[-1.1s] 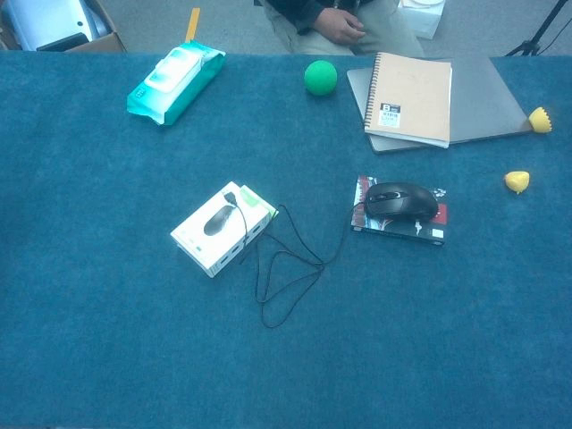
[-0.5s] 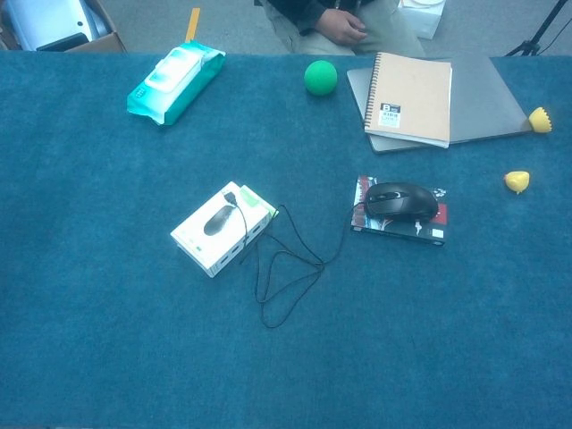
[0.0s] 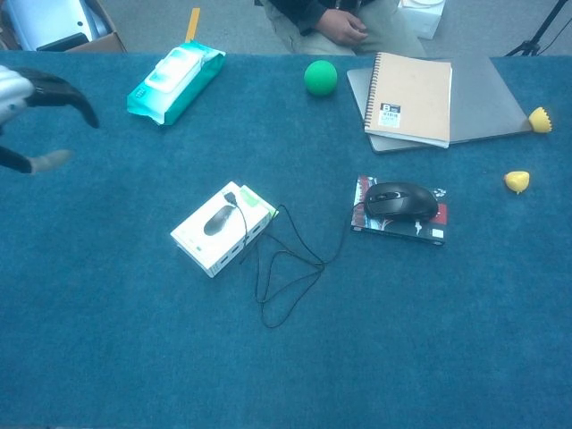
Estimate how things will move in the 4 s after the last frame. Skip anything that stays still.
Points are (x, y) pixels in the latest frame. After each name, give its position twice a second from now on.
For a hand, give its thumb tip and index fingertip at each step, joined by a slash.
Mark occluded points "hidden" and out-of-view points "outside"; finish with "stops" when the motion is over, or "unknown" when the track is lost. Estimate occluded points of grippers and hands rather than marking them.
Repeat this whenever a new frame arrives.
black USB plug of mouse cable: (231, 198) (231, 198) (231, 198) (231, 198) (231, 198) (230, 199) (228, 200) (226, 195) (205, 133)
robot hand: (71, 155)/(97, 126) (147, 182)/(177, 163) (205, 188)/(231, 173) (224, 198)/(245, 187) (224, 204)/(242, 194) (224, 206)/(239, 198) (224, 205)/(235, 199) (223, 198)/(233, 195) (202, 140)/(212, 132)
human hand on the left: (365, 27)/(366, 36) (365, 27)/(366, 36) (391, 7)/(390, 23) (361, 27)/(371, 34) (366, 22)/(377, 33) (367, 22)/(375, 36) (366, 25)/(369, 41) (363, 23)/(371, 36) (367, 21)/(370, 36)
human hand on the right: outside outside (410, 8)/(398, 21) (390, 20)/(381, 33) (390, 17)/(383, 32) (388, 18)/(380, 33) (382, 22)/(375, 38) (383, 18)/(376, 34) (378, 22)/(374, 40)

